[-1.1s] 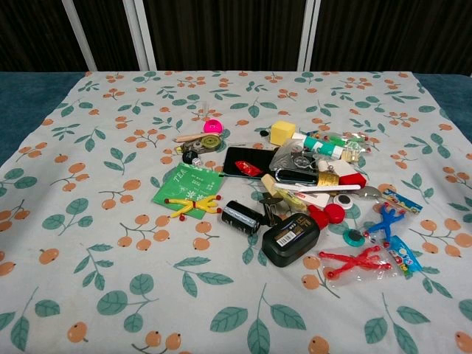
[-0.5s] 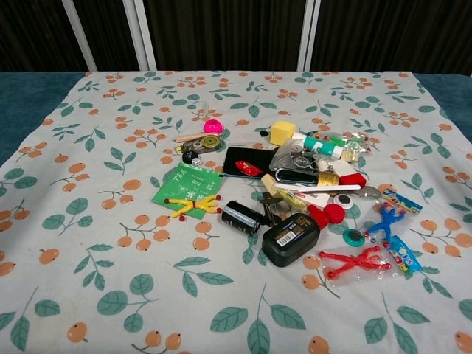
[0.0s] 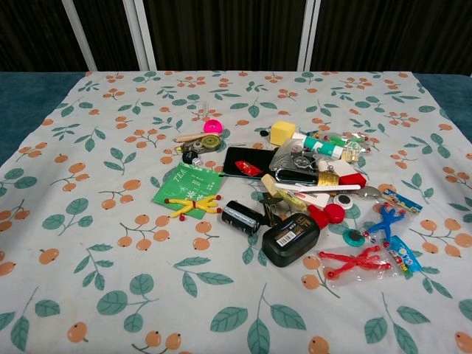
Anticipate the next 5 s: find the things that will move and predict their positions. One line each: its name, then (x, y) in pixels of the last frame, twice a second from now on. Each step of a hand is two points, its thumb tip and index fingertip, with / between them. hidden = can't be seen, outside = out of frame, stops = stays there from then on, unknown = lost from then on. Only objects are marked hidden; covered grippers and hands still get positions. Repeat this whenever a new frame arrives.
five-fingered robot hand: outside outside (471, 148)/(452, 97) (406, 173)/(388, 136) (367, 184)/(354, 156) (353, 190)/(344, 169) (344, 192)/(338, 177) (338, 192)/(335, 181) (335, 192)/(335, 184) stops

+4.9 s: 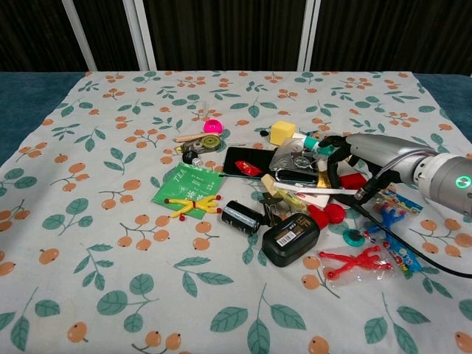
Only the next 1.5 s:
white toothbrush: (316, 190) (314, 178) (318, 140) (346, 63)
five-fingered robot hand: (333, 195)/(336, 187) (333, 185)/(335, 176) (339, 150)/(342, 141) (358, 79)/(361, 68)

